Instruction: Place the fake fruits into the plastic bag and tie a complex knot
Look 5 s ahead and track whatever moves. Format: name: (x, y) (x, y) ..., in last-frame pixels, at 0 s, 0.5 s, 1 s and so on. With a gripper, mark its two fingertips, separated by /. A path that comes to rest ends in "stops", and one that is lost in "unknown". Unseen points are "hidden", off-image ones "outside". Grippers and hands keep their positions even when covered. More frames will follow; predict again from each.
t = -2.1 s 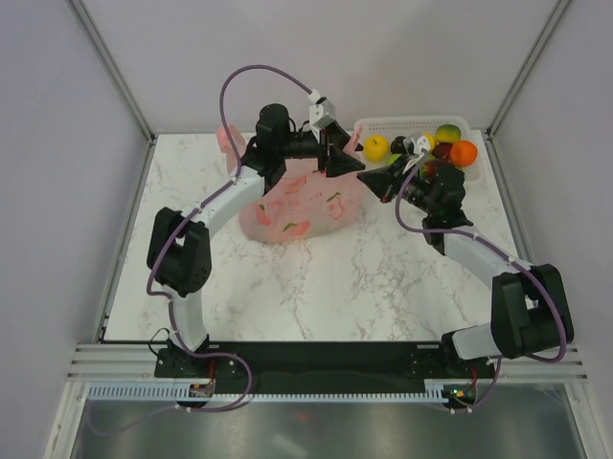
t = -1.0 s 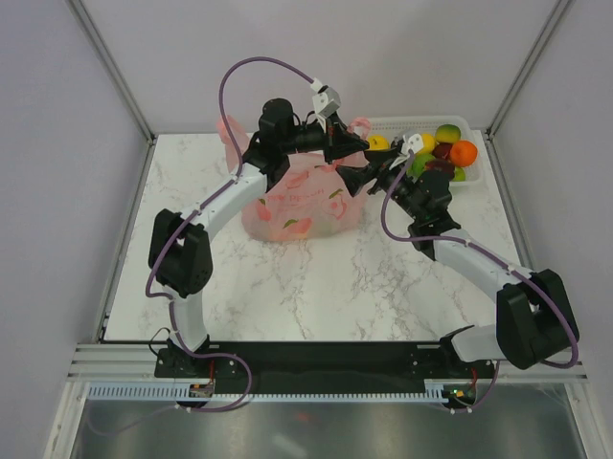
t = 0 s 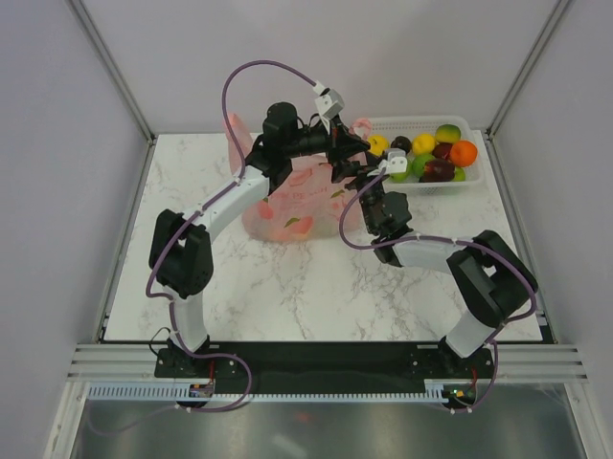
robot's left gripper: (370, 146)/(370, 146) (369, 150)/(369, 150) (359, 133)/(368, 151) (287, 114)/(318, 135) (212, 137)/(246, 144) (231, 143)/(260, 158) (220, 142)/(240, 161) (234, 145)/(247, 171) (238, 135)/(248, 162) (255, 142)/(258, 168) (267, 152)/(267, 152)
robot's right gripper: (335, 150)/(362, 149) (342, 152)/(344, 152) (343, 164)/(343, 164) (341, 166)/(341, 166) (337, 165)/(337, 165) stops

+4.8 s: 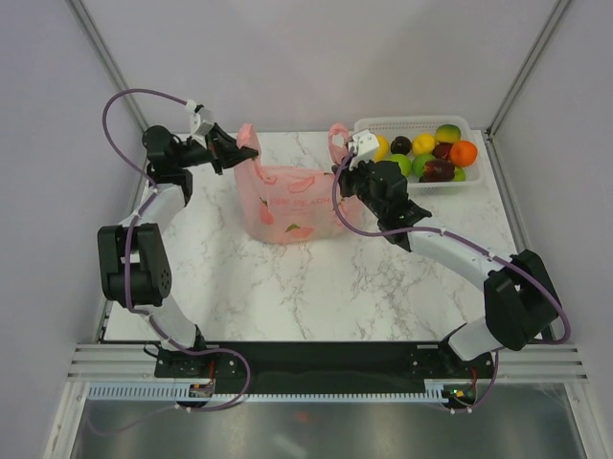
pink plastic bag: (297, 200) (308, 203) (309, 212) (309, 215) stops
robot's left gripper: (258, 151)/(258, 151) (288, 159)/(288, 159) (308, 177)/(308, 177) (314, 181)/(314, 181) (313, 178)/(313, 178) (313, 185)/(313, 185) (314, 186)/(314, 186) (315, 188)/(315, 188) (312, 190)/(312, 190) (314, 189)/(314, 189) (313, 184)/(313, 184)
robot's right gripper: (334, 167)/(334, 167) (327, 165)/(327, 165) (320, 176)/(320, 176) (320, 190)/(320, 190) (320, 191)/(323, 188) (322, 190)/(330, 183) (321, 181)/(335, 172) (316, 172)/(333, 164) (324, 165)/(339, 159) (318, 172)/(332, 164) (317, 178)/(331, 167)

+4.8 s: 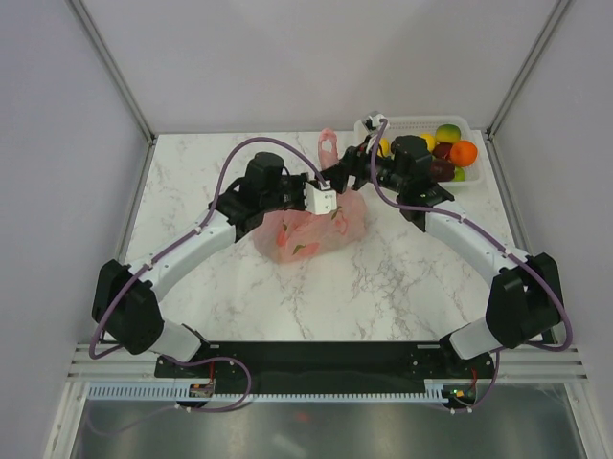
robot's left gripper: (314, 185)/(314, 185) (313, 180)/(313, 180) (315, 179)/(315, 179) (316, 179)/(316, 179) (319, 182)/(319, 182) (319, 184)/(319, 184) (320, 184)/(320, 184) (315, 178)/(315, 179) (314, 167)/(314, 167) (307, 168)/(307, 169) (291, 166)/(299, 179)
robot's right gripper: (317, 175)/(331, 166) (316, 184)/(331, 173) (317, 188)/(332, 176) (321, 189)/(338, 176) (325, 192)/(343, 178) (328, 190)/(345, 178) (335, 180)/(335, 179) (336, 178)/(336, 178) (338, 181)/(338, 181) stops

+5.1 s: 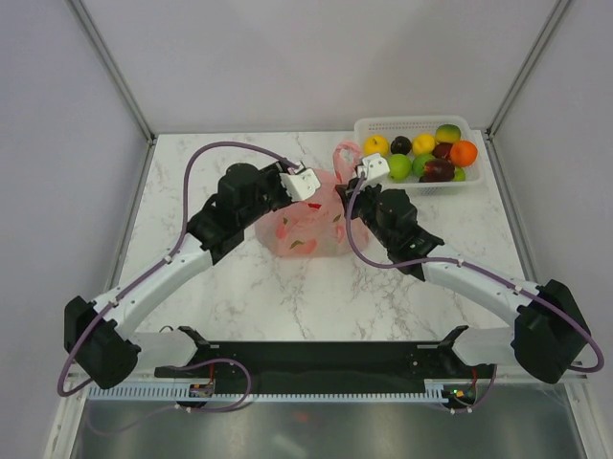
pink plastic bag: (313, 211) (311, 213) (310, 213) (310, 212) (310, 212) (310, 214) (312, 214) (314, 215) (316, 214) (321, 210) (327, 206)
robot's left gripper: (288, 165)/(297, 181) (287, 131)/(316, 160) (329, 130)/(350, 156) (348, 147)/(349, 148) (333, 151)/(333, 151) (311, 173)/(311, 173) (307, 200)/(307, 200) (316, 200)/(316, 200) (326, 188)/(326, 188) (332, 170)/(332, 170) (336, 155)/(336, 155)

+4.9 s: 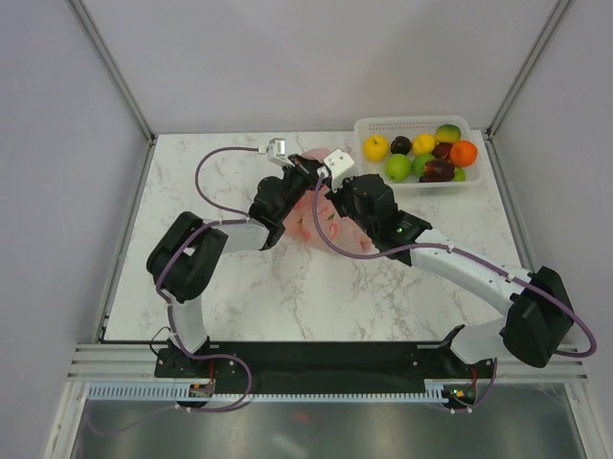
pink plastic bag: (327, 206) (328, 207) (331, 208) (337, 209) (339, 212) (338, 215) (338, 219) (337, 222) (337, 227) (337, 234) (336, 237)
robot's left gripper: (335, 158)/(335, 158) (340, 158)/(340, 158) (350, 166)/(350, 166) (356, 159)/(356, 159) (357, 163)/(357, 163) (361, 179)/(361, 179) (356, 177)/(356, 177) (362, 185)/(362, 185) (364, 185)/(364, 185) (365, 185)/(365, 185) (366, 192)/(366, 192)
robot's right gripper: (331, 186)/(331, 186) (322, 178)/(322, 178) (321, 181)/(321, 181) (322, 192)/(322, 192) (324, 193)/(324, 193) (323, 197)/(323, 197) (320, 197)/(320, 197) (320, 197)/(320, 197) (325, 197)/(325, 197) (323, 197)/(323, 197) (329, 203)/(329, 203)

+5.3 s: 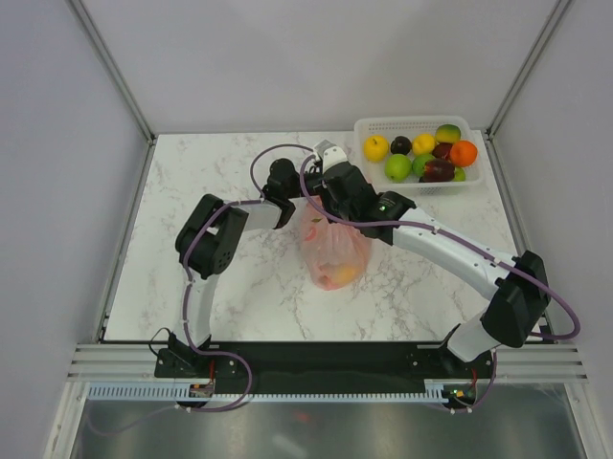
robot's right gripper: (328, 203)/(328, 203) (327, 205)/(331, 204) (321, 208)/(334, 202) (314, 210)/(339, 198) (313, 204)/(342, 194) (318, 203)/(345, 196) (314, 206)/(343, 199) (318, 211)/(348, 204) (323, 207)/(354, 200) (330, 203)/(361, 197) (354, 187)/(379, 184)

